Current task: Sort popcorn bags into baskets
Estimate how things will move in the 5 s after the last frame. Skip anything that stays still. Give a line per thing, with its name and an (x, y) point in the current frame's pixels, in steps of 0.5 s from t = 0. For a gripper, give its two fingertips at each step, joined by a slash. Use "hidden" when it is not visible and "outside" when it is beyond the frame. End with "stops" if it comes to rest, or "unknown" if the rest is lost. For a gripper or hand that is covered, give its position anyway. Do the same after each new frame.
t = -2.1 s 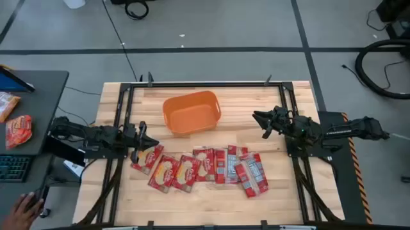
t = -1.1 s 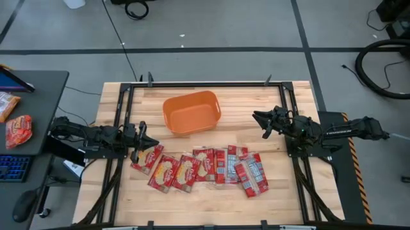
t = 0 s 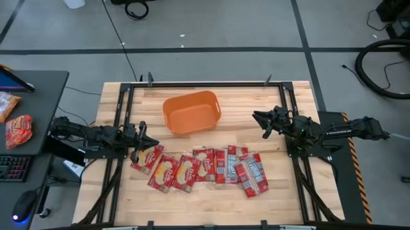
robot's left gripper: (159, 142)/(159, 143) (157, 139)/(157, 140) (153, 133)/(153, 134) (153, 135)/(153, 136) (153, 129)/(153, 134) (149, 125)/(148, 131) (151, 126)/(150, 132) (153, 128)/(152, 134) stops
robot's right gripper: (252, 114)/(253, 111) (253, 113)/(254, 110) (251, 122)/(250, 118) (236, 138)/(237, 134) (238, 151)/(239, 147) (240, 165)/(243, 157) (240, 176)/(246, 168) (243, 186)/(250, 180) (241, 186)/(248, 179) (248, 186)/(252, 181) (249, 185)/(250, 185)

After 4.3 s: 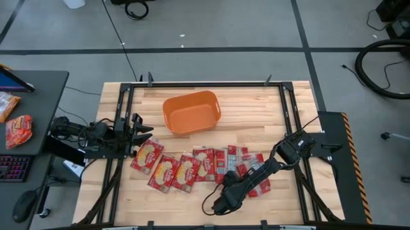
red popcorn bag: (253, 177) (249, 177) (246, 177) (242, 176) (243, 179) (243, 181) (242, 178) (240, 175) (239, 170) (237, 160) (234, 149)
red popcorn bag: (226, 166) (226, 166) (226, 166) (226, 166) (226, 166) (225, 166) (225, 165) (225, 164) (224, 161) (220, 153) (217, 146)
red popcorn bag: (237, 162) (237, 162) (237, 162) (238, 162) (238, 162) (238, 162) (238, 160) (238, 158) (238, 154) (240, 145) (243, 135)
robot's right gripper: (244, 186)/(250, 180) (250, 185)/(252, 183) (245, 185)/(245, 185) (224, 173)/(224, 173) (217, 171)/(218, 167) (233, 187)/(240, 179) (236, 186)/(243, 177) (249, 190)/(252, 182) (238, 173)/(241, 165) (227, 148)/(231, 141) (238, 161)/(241, 152)

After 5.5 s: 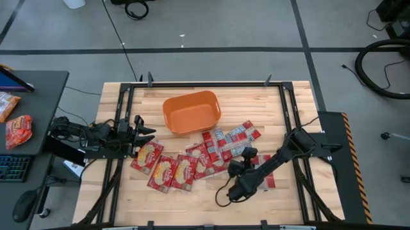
red popcorn bag: (234, 149) (233, 148) (231, 147) (225, 147) (203, 142) (192, 118) (197, 118) stops
robot's right gripper: (242, 161)/(245, 151) (237, 156)/(239, 148) (234, 152)/(235, 149) (233, 150)/(233, 149) (207, 146)/(207, 146) (195, 120)/(195, 120) (193, 122)/(194, 116) (199, 152)/(201, 144) (215, 175)/(218, 166) (249, 180)/(253, 172) (265, 198)/(267, 189)

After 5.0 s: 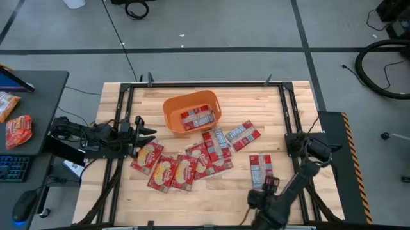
red popcorn bag: (262, 172) (262, 171) (262, 170) (250, 163) (229, 153) (209, 142) (197, 120) (195, 117) stops
robot's right gripper: (265, 198)/(267, 189) (270, 192)/(272, 184) (269, 188)/(270, 184) (263, 182)/(263, 182) (234, 167)/(234, 167) (213, 142)/(213, 141) (197, 120)/(197, 120) (189, 115)/(189, 115) (183, 116)/(183, 116) (204, 111)/(206, 109) (205, 127)/(208, 122)

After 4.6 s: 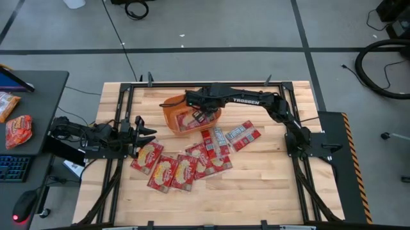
red popcorn bag: (215, 143) (215, 143) (215, 143) (215, 143) (215, 143) (215, 143) (213, 145) (204, 142) (194, 125) (193, 120) (194, 118)
robot's right gripper: (208, 111)/(210, 108) (205, 132)/(207, 127) (212, 158)/(212, 152) (219, 165)/(218, 158) (219, 161)/(218, 153) (218, 155)/(218, 150) (216, 152)/(216, 152) (201, 140)/(201, 140) (191, 124)/(191, 124) (189, 117)/(190, 117) (195, 110)/(196, 109)

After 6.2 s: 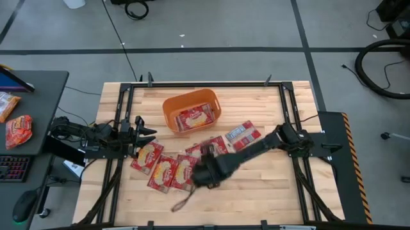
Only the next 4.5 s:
red popcorn bag: (201, 160) (201, 160) (201, 160) (197, 157) (202, 164) (197, 143) (193, 122) stops
robot's right gripper: (204, 166)/(203, 159) (213, 180)/(210, 173) (212, 175)/(210, 168) (205, 169)/(205, 169) (200, 155)/(200, 155) (197, 123)/(197, 123) (194, 107)/(194, 107) (179, 108)/(179, 107) (190, 111)/(190, 111) (210, 111)/(213, 109)

